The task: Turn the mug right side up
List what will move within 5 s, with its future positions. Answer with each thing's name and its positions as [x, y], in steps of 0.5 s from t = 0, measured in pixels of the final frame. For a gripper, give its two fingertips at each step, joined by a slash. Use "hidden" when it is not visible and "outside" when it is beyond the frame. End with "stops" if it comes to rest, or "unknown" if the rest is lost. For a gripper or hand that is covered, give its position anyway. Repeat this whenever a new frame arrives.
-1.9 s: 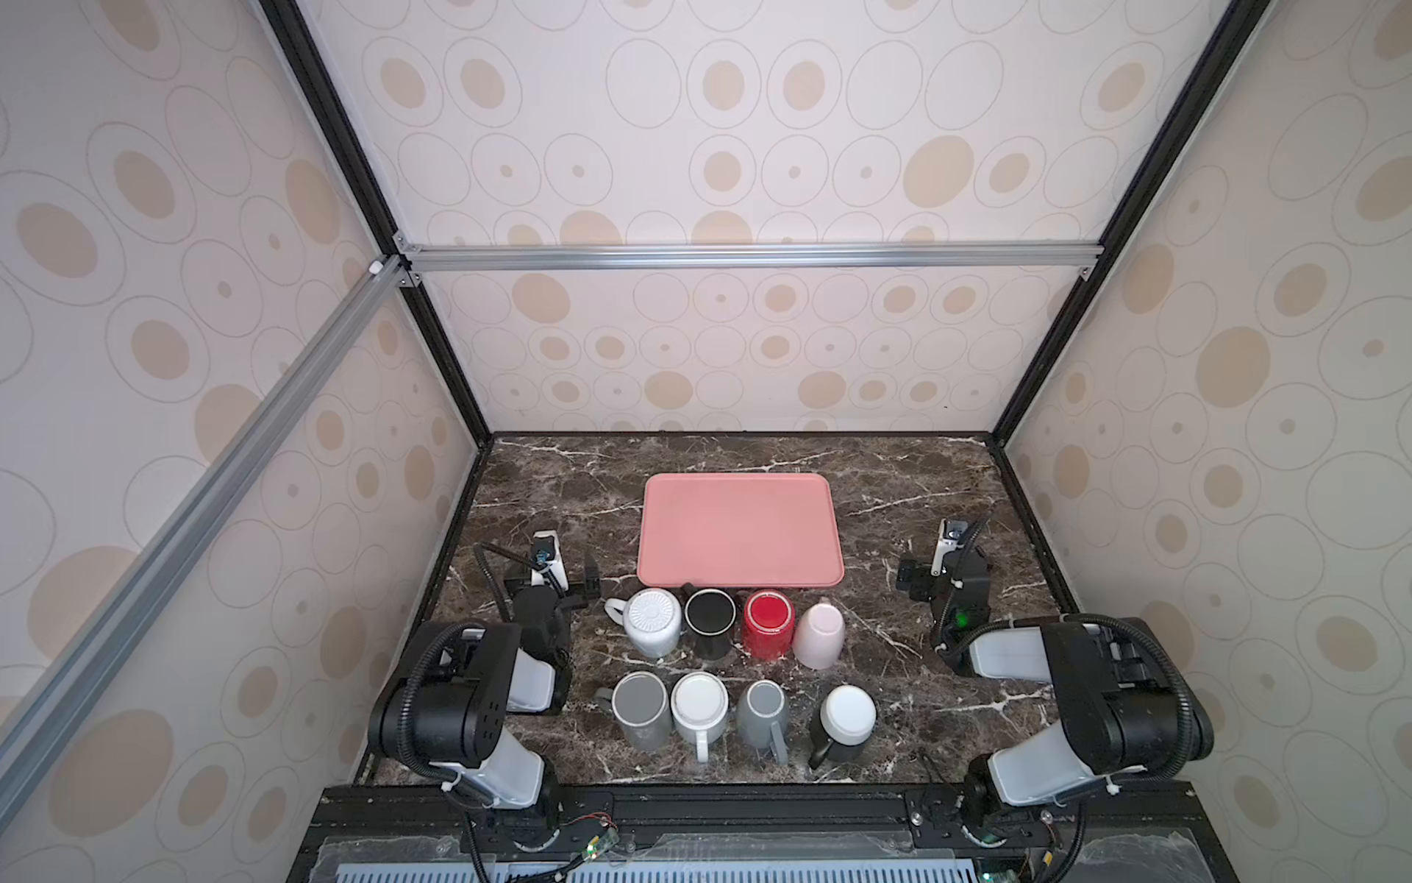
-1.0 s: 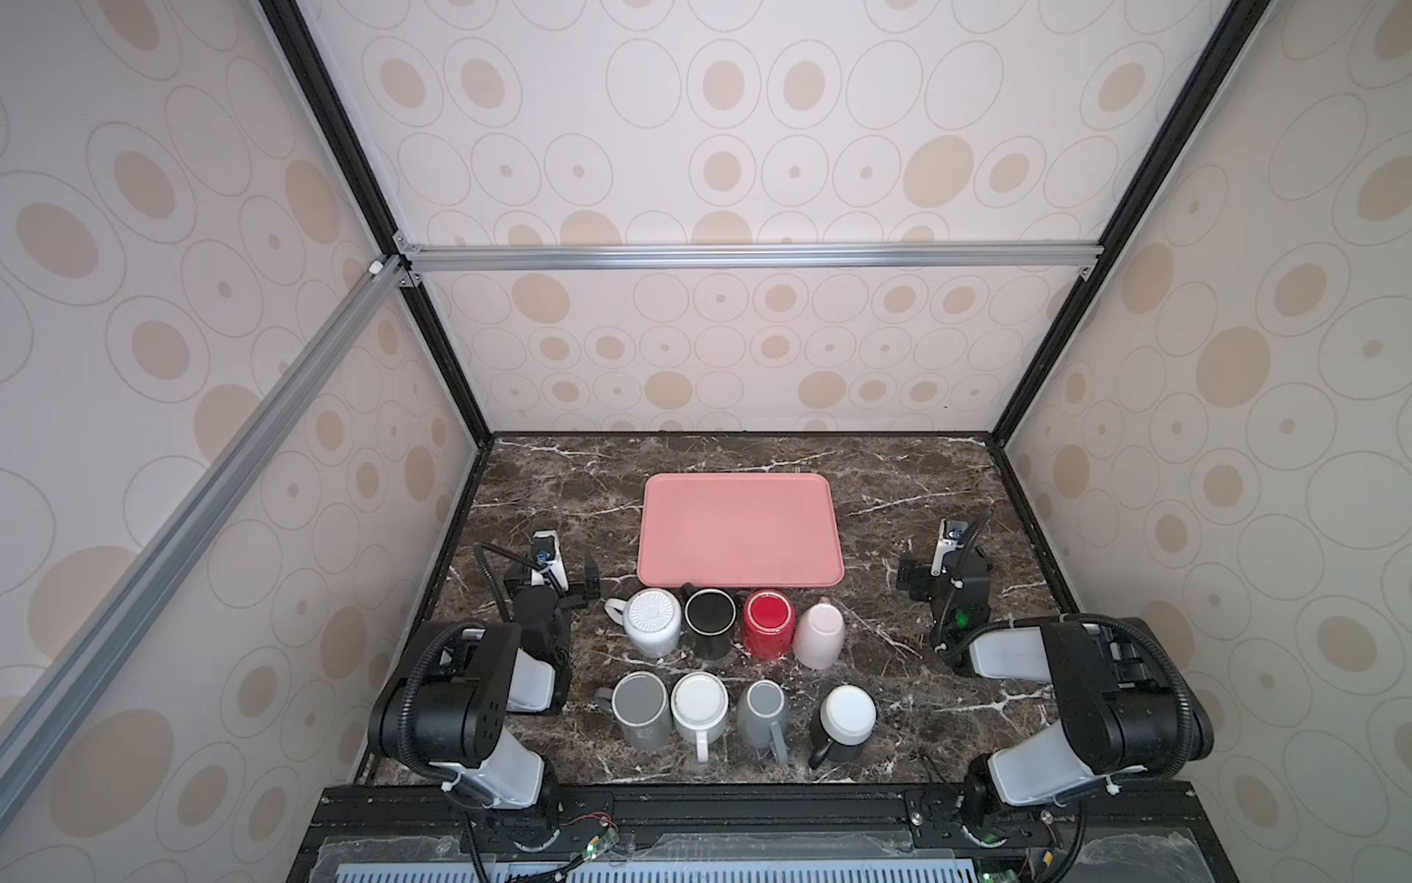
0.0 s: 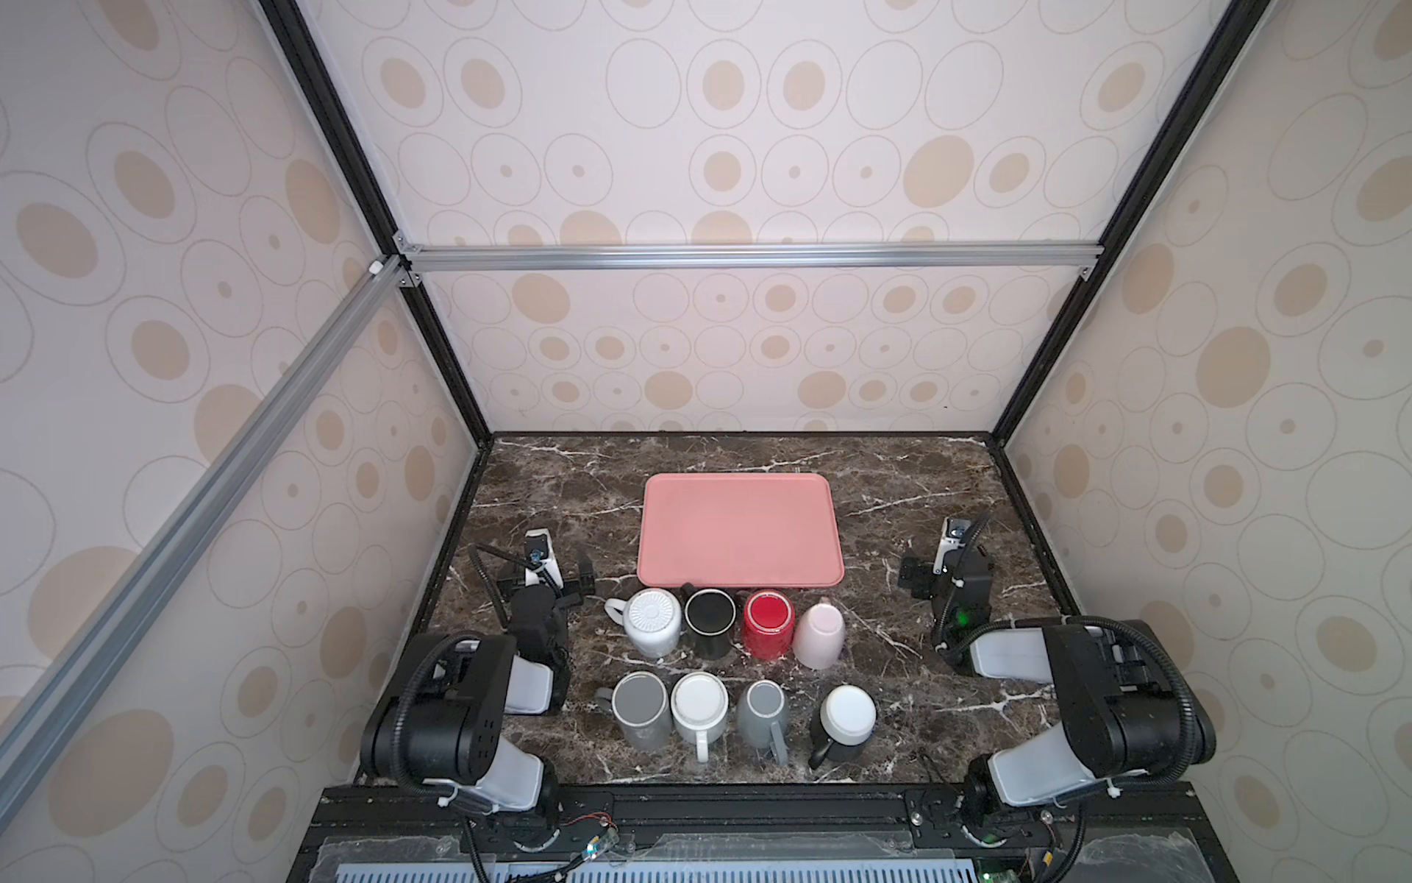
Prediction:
robot's left gripper: [523, 552]/[578, 544] [483, 523]/[534, 493] [493, 548]/[514, 515] [584, 522]/[610, 505] [701, 581]/[743, 591] [812, 700]/[841, 729] [815, 740]/[840, 770] [809, 744]/[829, 769] [821, 740]/[834, 757] [826, 741]/[832, 748] [824, 727]/[830, 734]
robot's right gripper: [910, 550]/[964, 556] [936, 527]/[993, 541] [942, 537]/[990, 570] [847, 602]/[900, 608] [846, 642]/[901, 640] [868, 635]/[927, 636] [892, 631]/[952, 635] [897, 632]/[957, 637] [900, 632]/[961, 637] [902, 630]/[963, 636] [917, 618]/[977, 628]

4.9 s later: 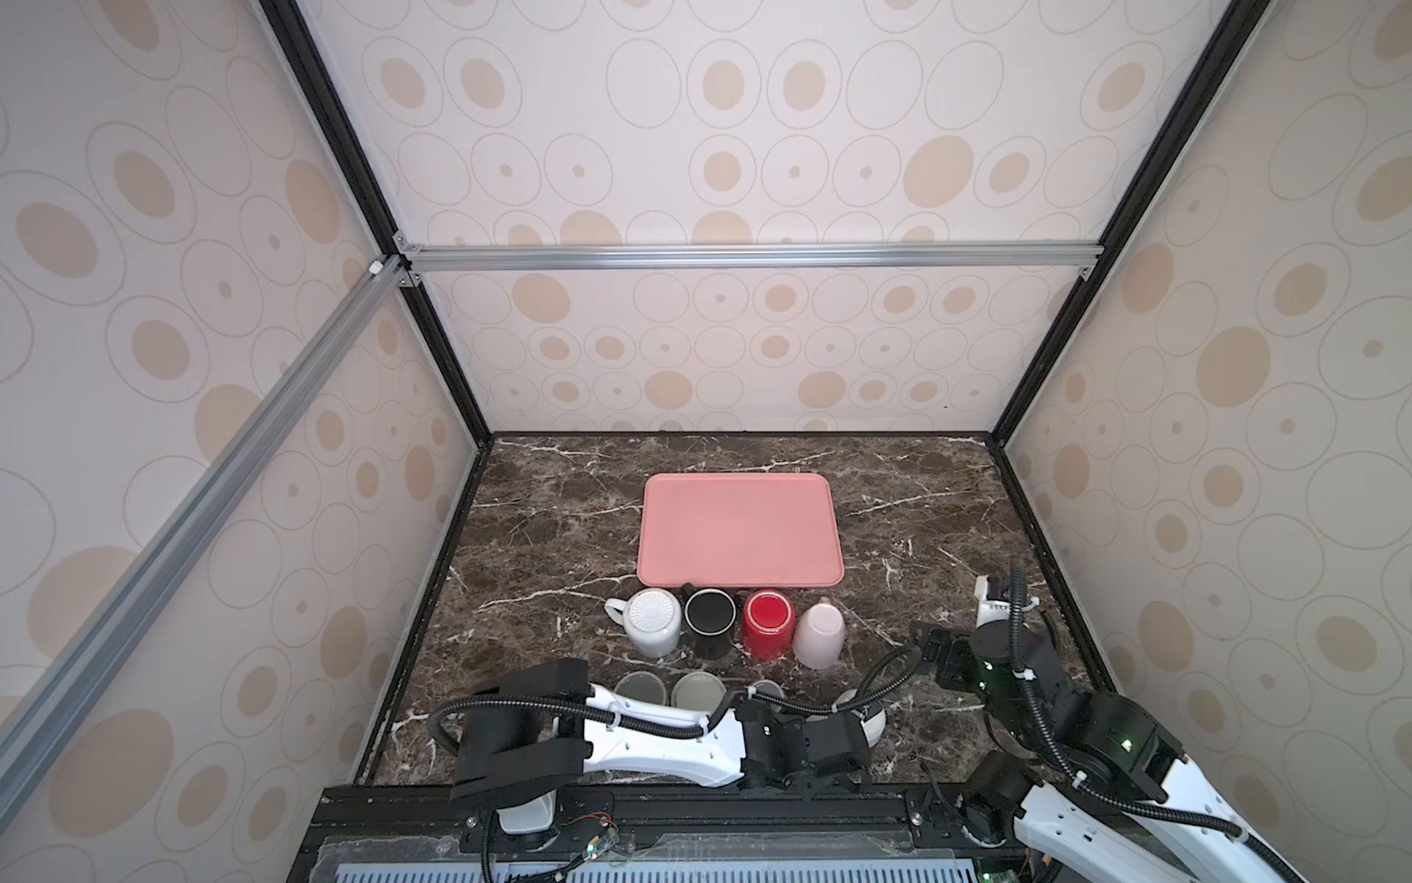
black and white mug: [852, 724] [841, 631] [743, 514] [718, 478] [715, 468] [713, 468] [704, 470] [712, 462] [691, 469] [674, 476] [671, 479]
robot's left gripper: [825, 736]/[831, 743] [812, 651]/[819, 657] [723, 533]/[730, 535] [710, 510]/[715, 511] [720, 499]/[722, 503] [719, 502]/[720, 505] [704, 497]/[712, 509] [625, 502]/[655, 506] [604, 545]/[642, 540] [593, 553]/[633, 545] [594, 553]/[635, 547]
robot's right gripper: [912, 623]/[974, 633] [921, 598]/[981, 607] [830, 569]/[875, 557] [773, 540]/[787, 528] [749, 533]/[747, 516] [732, 522]/[729, 510] [723, 514]/[723, 511] [726, 494]/[730, 493] [703, 506]/[708, 505] [680, 501]/[685, 499] [678, 499]/[683, 497]

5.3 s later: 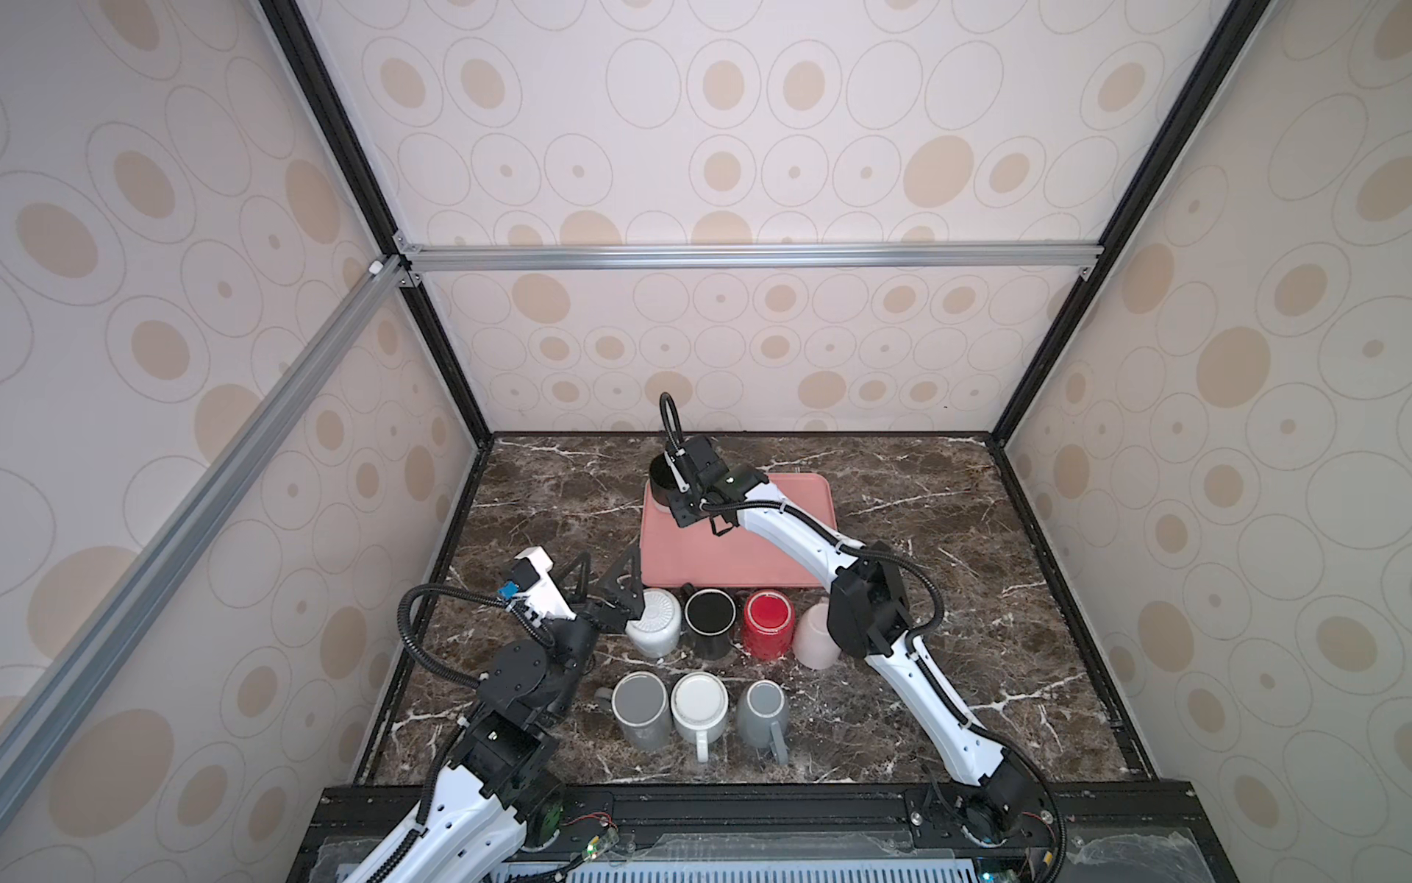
robot's left gripper: [593, 553]/[634, 547] [593, 553]/[634, 547] [598, 551]/[640, 545] [604, 546]/[646, 542] [614, 549]/[655, 544] [614, 551]/[655, 546] [616, 558]/[656, 552] stops
robot's right gripper: [680, 504]/[684, 502] [665, 499]/[689, 489] [679, 461]/[712, 450] [758, 583]/[796, 565] [772, 700]/[810, 664] [773, 745]/[805, 703] [781, 740]/[807, 709] [775, 739]/[800, 708] [783, 732]/[799, 713] [787, 724]/[791, 719] [794, 720]/[797, 715]

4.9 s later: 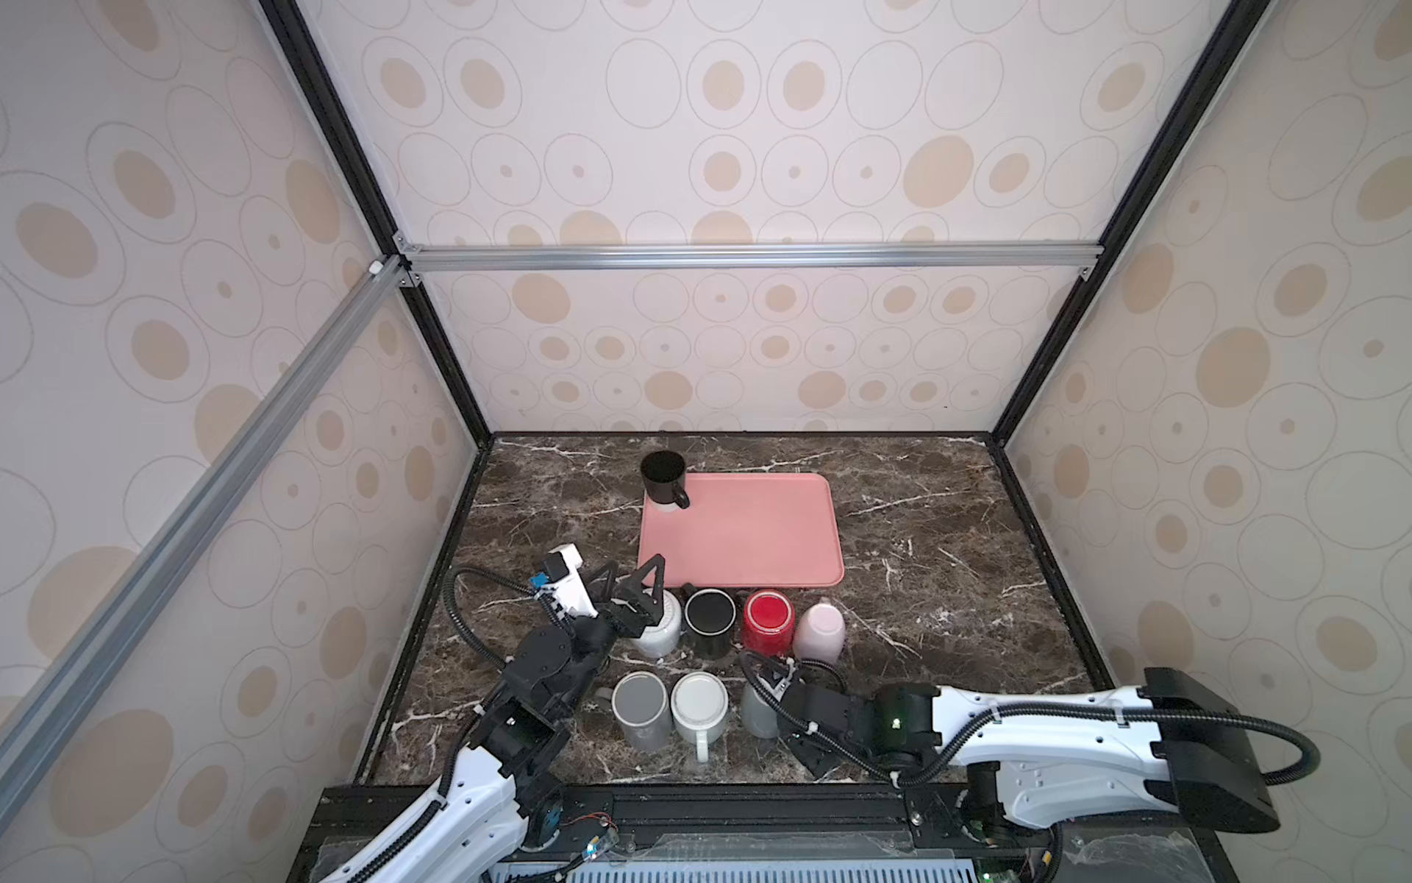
blue-grey mug: [766, 706] [777, 636] [762, 522] [730, 497] [715, 506] [704, 511] [703, 512] [700, 502] [685, 490] [669, 506] [662, 526]
robot's left gripper: [621, 562]/[659, 556] [629, 560]/[664, 557] [659, 558]/[687, 561] [686, 549]/[702, 566] [694, 545]/[702, 561] [698, 548]/[703, 558] [700, 549]/[701, 552] [697, 539]/[700, 540] [676, 517]/[682, 516] [660, 526]/[666, 526] [656, 550]/[662, 551]
robot's right gripper: [792, 723]/[796, 718] [799, 669]/[803, 665] [772, 543]/[776, 541] [735, 528]/[737, 525] [716, 550]/[717, 547] [713, 550]/[714, 547] [710, 552]/[711, 546] [741, 547]/[752, 533] [768, 560]/[787, 549] [783, 567]/[803, 555] [794, 571]/[816, 558]

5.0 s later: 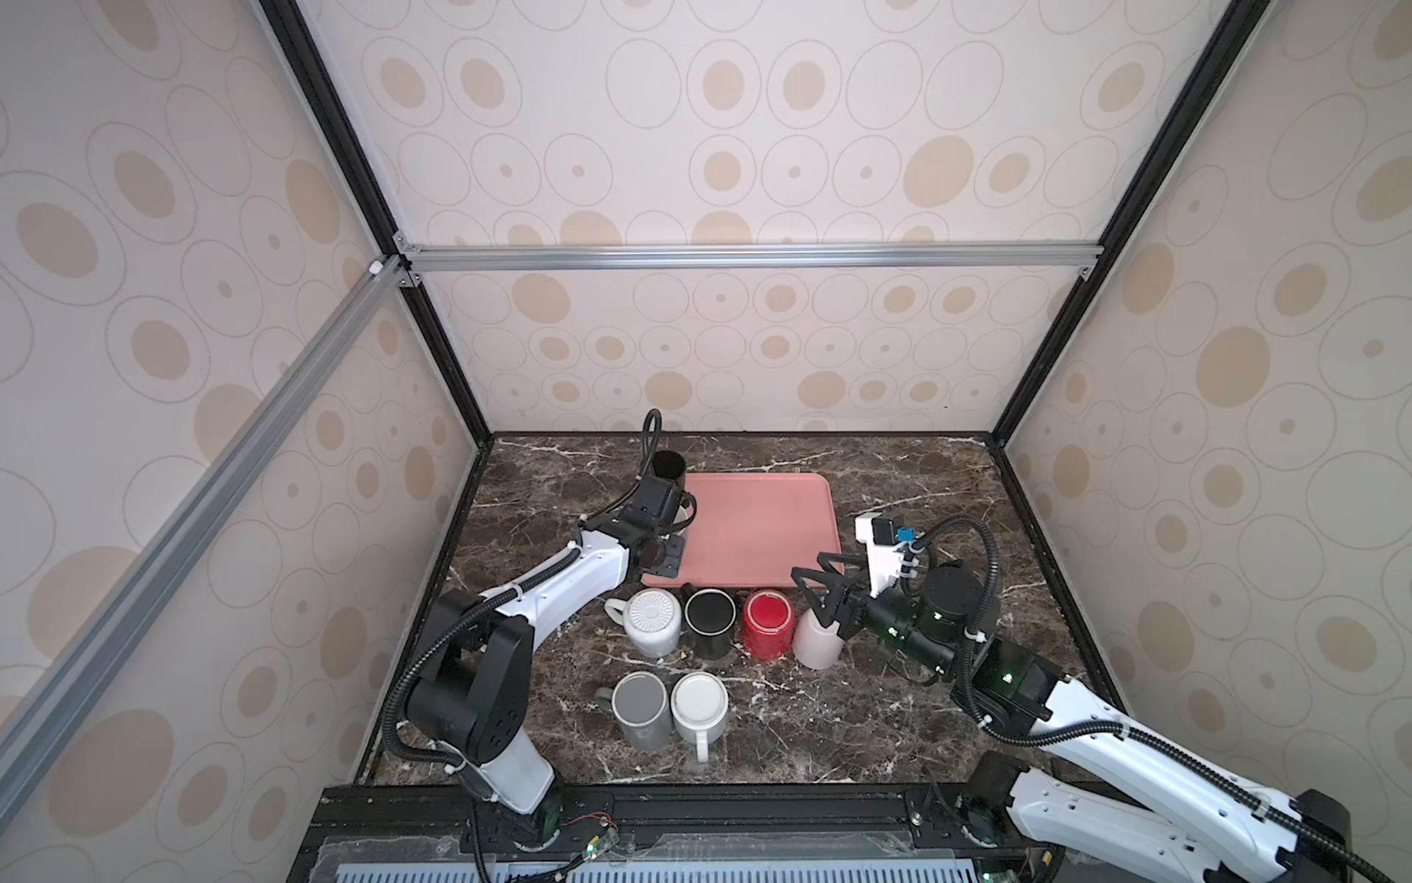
pale pink mug: [819, 634] [819, 634] [819, 634] [819, 634] [819, 634] [819, 634] [817, 646] [808, 690] [805, 704] stops
robot's left gripper: [655, 551]/[661, 552] [653, 553]/[659, 554] [645, 548]/[664, 551] [636, 499]/[678, 498] [650, 517]/[697, 516] [657, 535]/[700, 535] stops
robot's right gripper: [795, 571]/[817, 558] [800, 571]/[823, 558] [800, 572]/[828, 557] [799, 587]/[834, 571] [781, 613]/[820, 593] [779, 605]/[819, 590] [785, 616]/[824, 605] [782, 671]/[819, 662] [792, 697]/[827, 661] [795, 701]/[822, 669] [789, 680]/[811, 666]

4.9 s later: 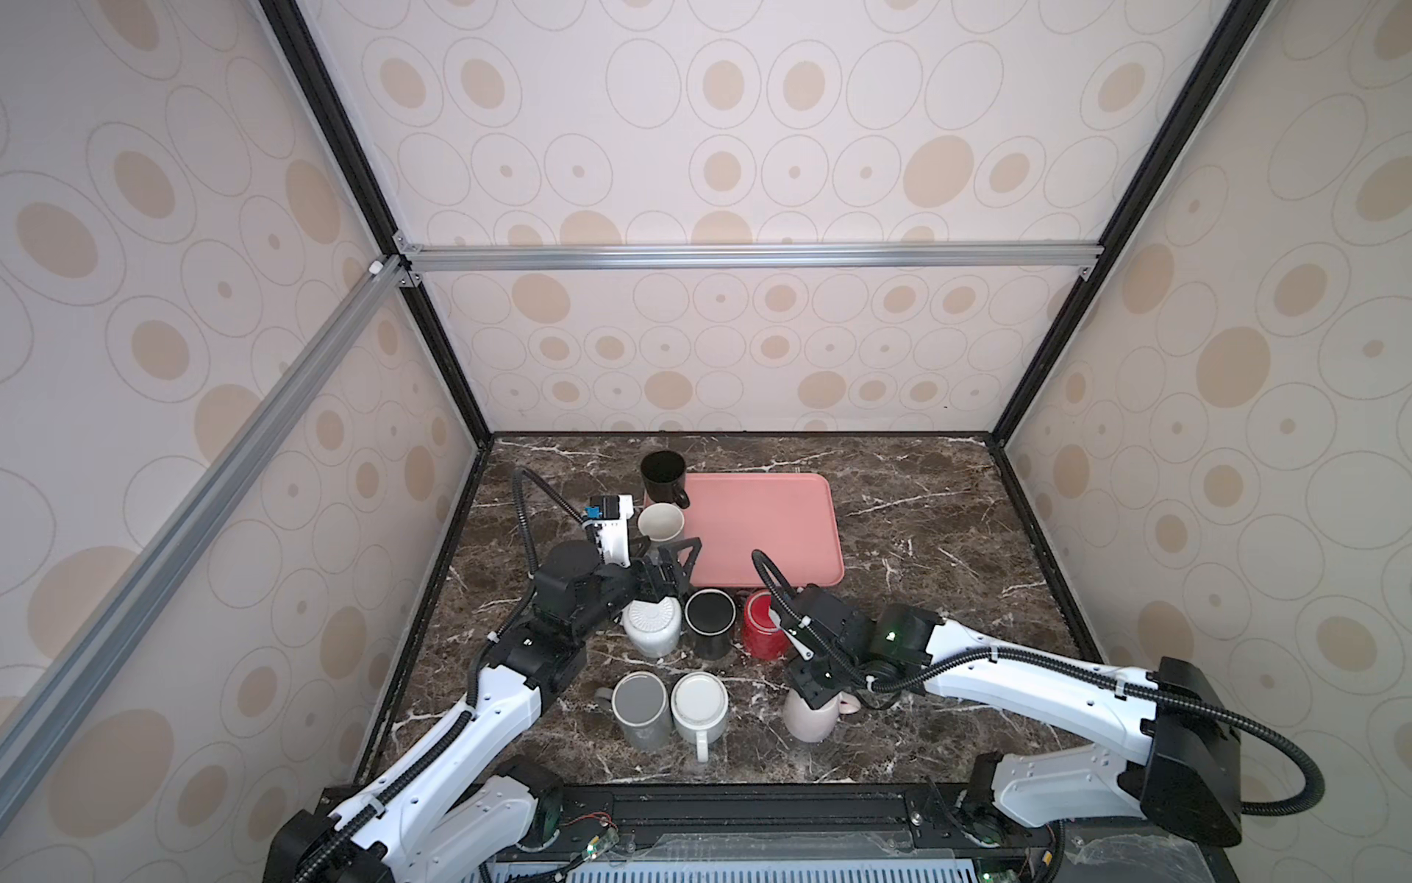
pale pink mug: [812, 709] [812, 709] [812, 709] [810, 703] [794, 683] [787, 676] [780, 675] [776, 675] [775, 674] [779, 668] [783, 661]
robot's right gripper: [791, 681]/[809, 667] [785, 676]/[823, 645] [801, 716]/[840, 672] [797, 710]/[831, 679] [769, 677]/[808, 657] [790, 667]/[831, 645] [797, 702]/[822, 685] [801, 695]/[821, 679] [796, 691]/[809, 678] [796, 687]/[800, 682] [810, 687]/[815, 682]

